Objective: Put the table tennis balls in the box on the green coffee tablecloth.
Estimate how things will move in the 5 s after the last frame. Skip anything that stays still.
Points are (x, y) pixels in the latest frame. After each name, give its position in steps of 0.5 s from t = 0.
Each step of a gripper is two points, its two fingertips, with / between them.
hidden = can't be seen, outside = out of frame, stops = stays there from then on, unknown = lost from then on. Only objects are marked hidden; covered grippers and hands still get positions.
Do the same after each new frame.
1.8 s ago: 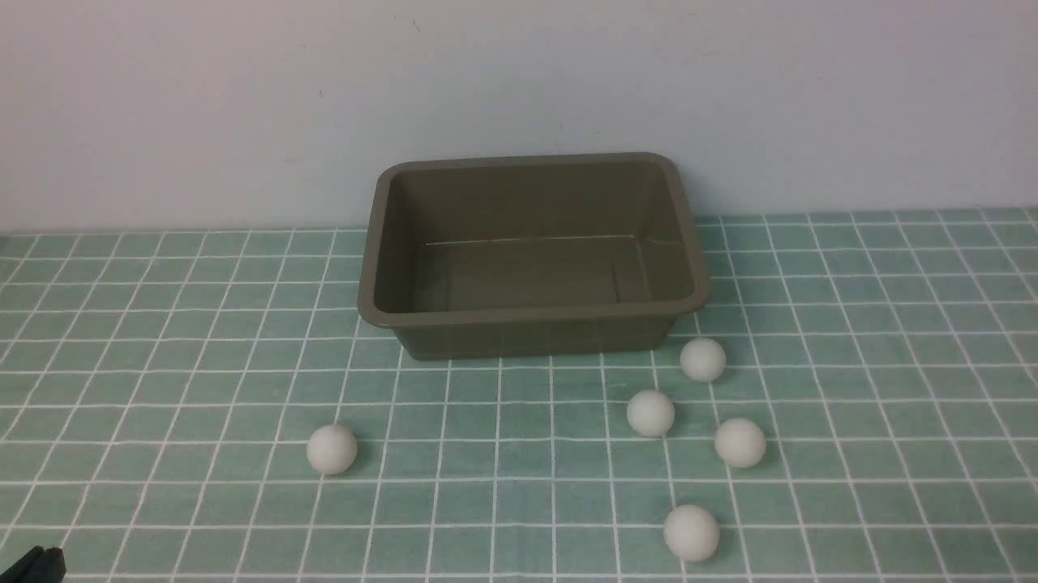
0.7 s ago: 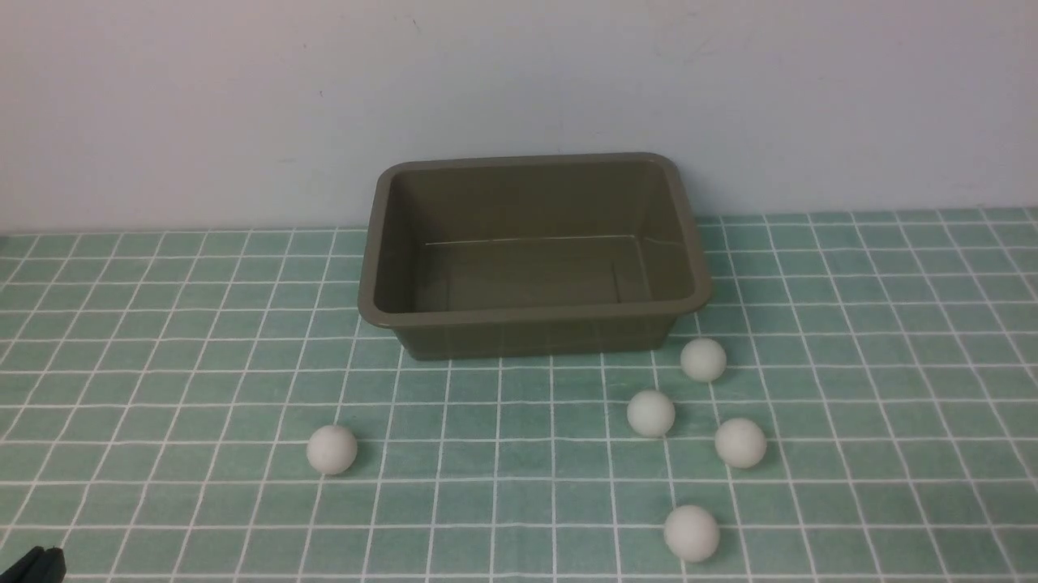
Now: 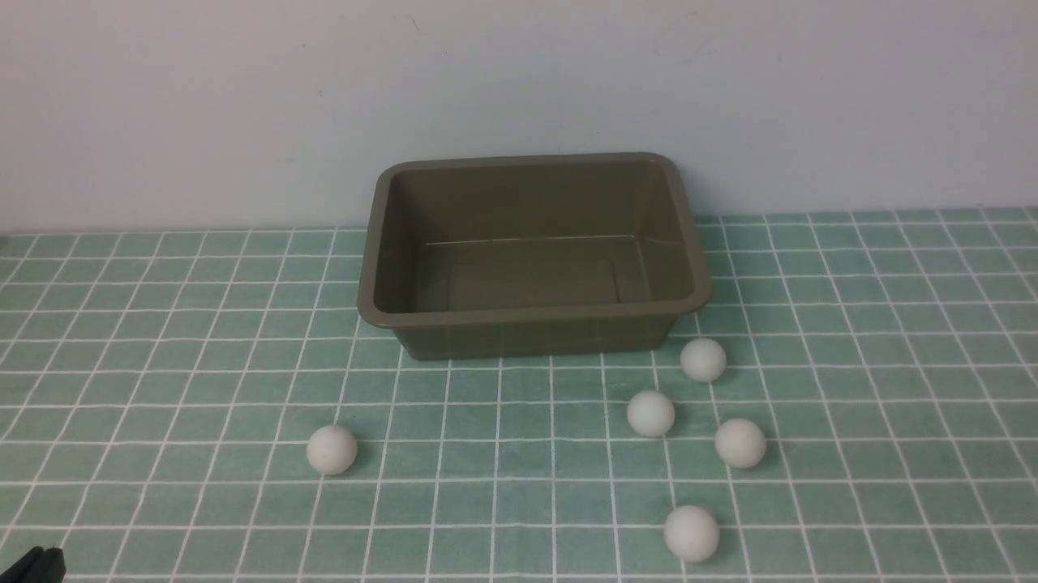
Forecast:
white table tennis ball: (740, 442) (740, 442) (740, 442) (740, 442) (740, 442) (740, 442) (742, 443) (745, 443) (727, 380) (684, 258) (630, 241)
robot's right gripper: outside outside outside outside (787, 292)/(787, 292) (761, 329)/(770, 325) (759, 403)/(807, 388) (742, 448)/(787, 434) (747, 451)/(786, 437) (674, 243)/(714, 231) (617, 252)/(654, 242)

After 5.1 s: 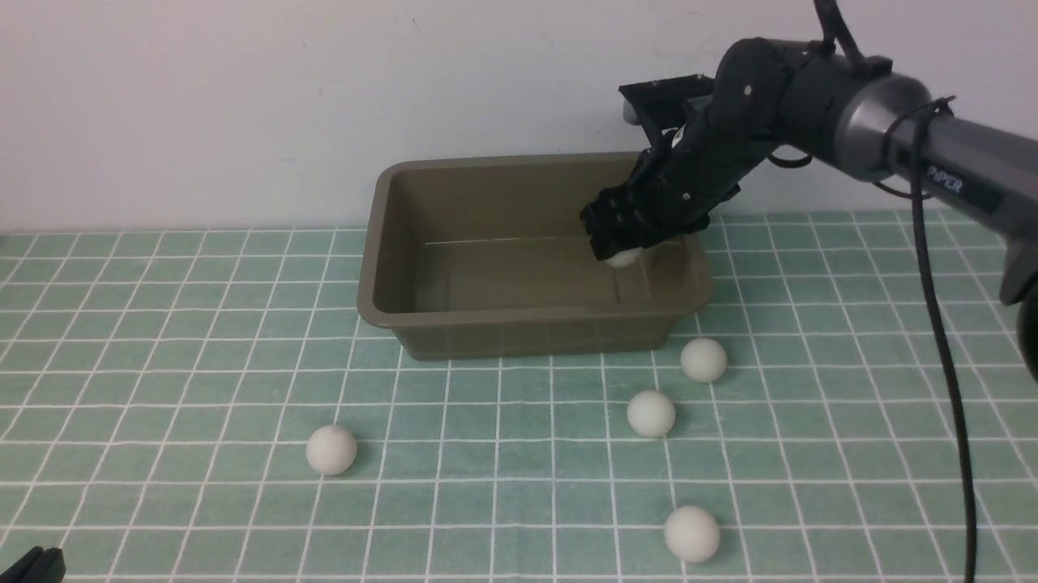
white table tennis ball: (621, 246) (566, 270) (521, 258) (502, 253) (518, 265) (547, 272) (582, 267) (595, 266) (586, 269) (567, 271) (552, 272)
white table tennis ball: (691, 533) (691, 533) (691, 533) (691, 533) (691, 533) (692, 534) (694, 538) (689, 494) hidden hidden (605, 292)
robot's right gripper: (615, 249)/(655, 238) (696, 148)/(749, 134) (739, 374)/(791, 358) (674, 501)/(721, 467) (683, 510)/(730, 475) (687, 530)/(734, 495) (682, 550)/(726, 514) (688, 528)/(725, 497) (589, 265)/(626, 233) (592, 246)/(627, 223) (629, 203)/(670, 177)

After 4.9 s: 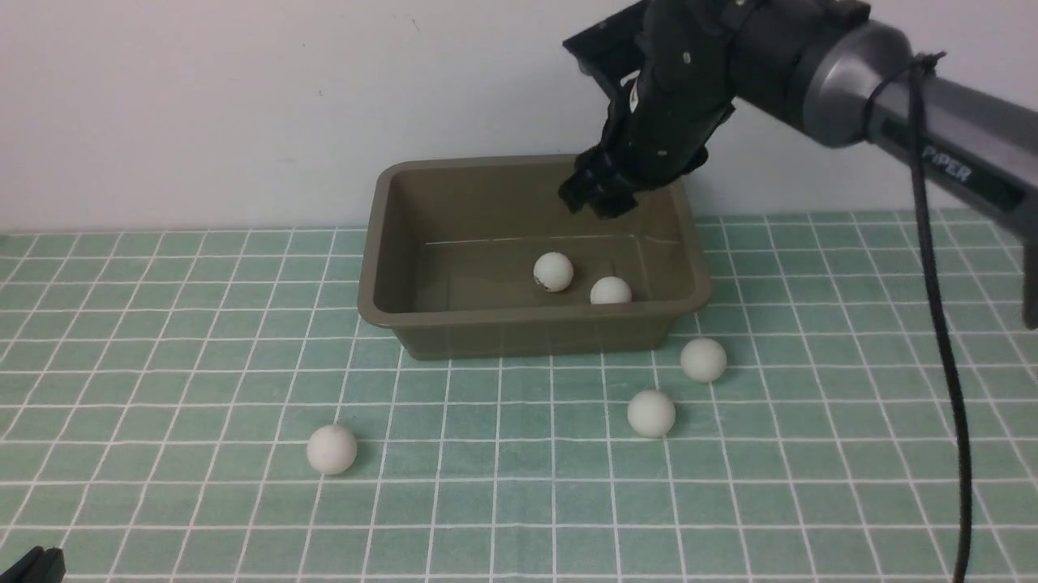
white table tennis ball: (553, 272) (548, 272) (543, 271) (539, 272) (541, 278) (543, 283) (543, 283) (537, 278) (506, 248) (490, 239) (492, 242)
white table tennis ball: (610, 296) (588, 277) (566, 257) (551, 241) (569, 240) (584, 240) hidden hidden (563, 241) stops
white table tennis ball: (650, 413) (650, 413) (650, 413) (650, 413) (654, 429) (657, 442) hidden hidden hidden hidden hidden
robot's right gripper: (609, 234)/(649, 209) (649, 200)/(695, 177) (678, 405)/(720, 382) (653, 405)/(692, 381) (656, 420)/(688, 399) (580, 296)/(614, 278) (568, 236)/(601, 219) (572, 253)/(610, 233) (775, 84)/(825, 49) (890, 192)/(939, 167) (832, 343)/(874, 309)

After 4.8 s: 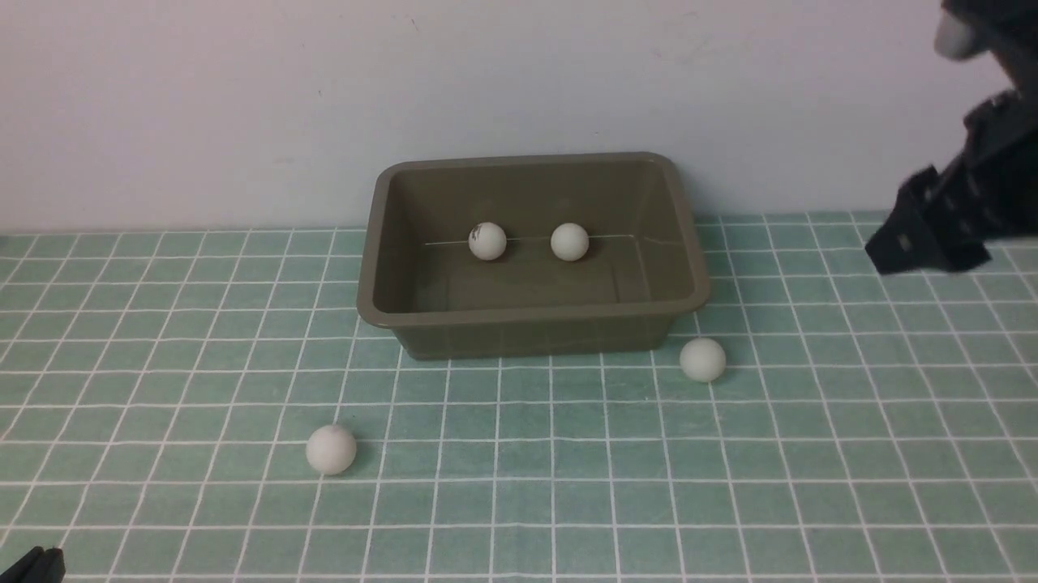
white table tennis ball: (487, 241) (499, 242) (511, 243) stops
white table tennis ball: (702, 360) (702, 360) (702, 360) (702, 360) (702, 360) hidden hidden hidden (633, 198) (618, 228) (598, 278)
robot's right gripper: (884, 299)/(932, 269) (778, 357)/(815, 327) (743, 352)/(778, 326) (730, 357)/(763, 332) (716, 373)/(747, 347) (709, 383)/(739, 358) (702, 374)/(728, 353) (779, 406)/(809, 384) (643, 228)/(674, 202) (627, 249)/(657, 225) (623, 255)/(654, 231)

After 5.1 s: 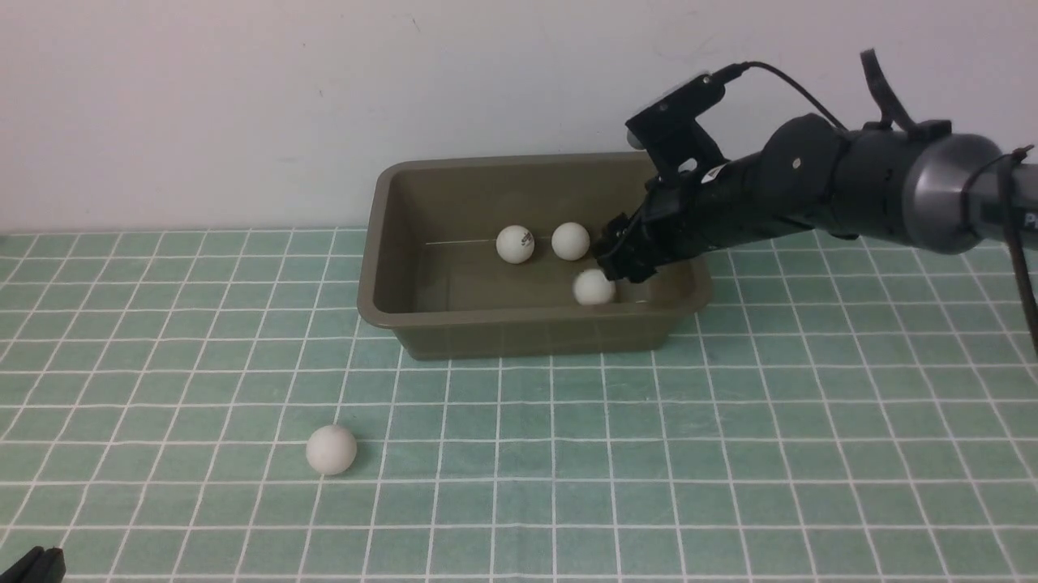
white table tennis ball: (516, 245) (460, 243) (441, 241) (431, 240) stops
white table tennis ball: (594, 288) (507, 257) (494, 267) (500, 289) hidden hidden hidden hidden (566, 317) stops
white table tennis ball: (331, 449) (331, 449) (331, 449) (331, 449) (331, 449) (331, 449) (331, 449) (331, 449) (331, 449) (303, 435) hidden
robot's left gripper: outside outside outside outside (237, 330)/(237, 330) (338, 390)/(339, 390) (342, 392)/(352, 396) (337, 427)/(394, 447) (354, 457)/(403, 478) (309, 388)/(350, 409) (466, 191)/(506, 203)
robot's right gripper: (620, 256)/(655, 229) (632, 173)/(657, 153) outside outside outside outside outside outside stops

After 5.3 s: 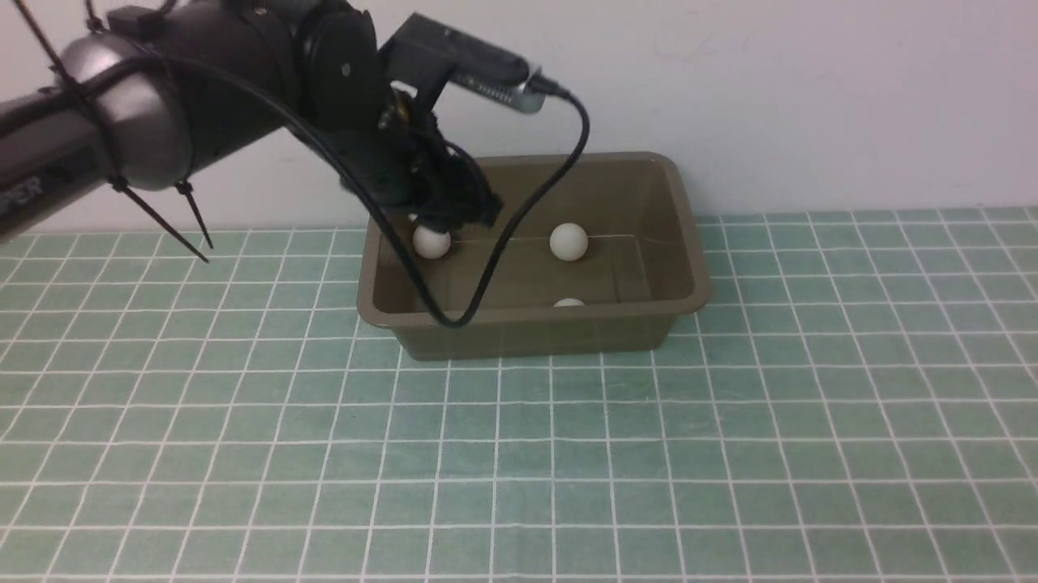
white table tennis ball: hidden hidden (500, 287) (511, 298) stops
robot's left gripper: (489, 228)/(526, 241) (476, 239)/(512, 252) (436, 195)/(437, 195) (363, 238)/(363, 238) (258, 324)/(258, 325) outside outside outside outside outside outside

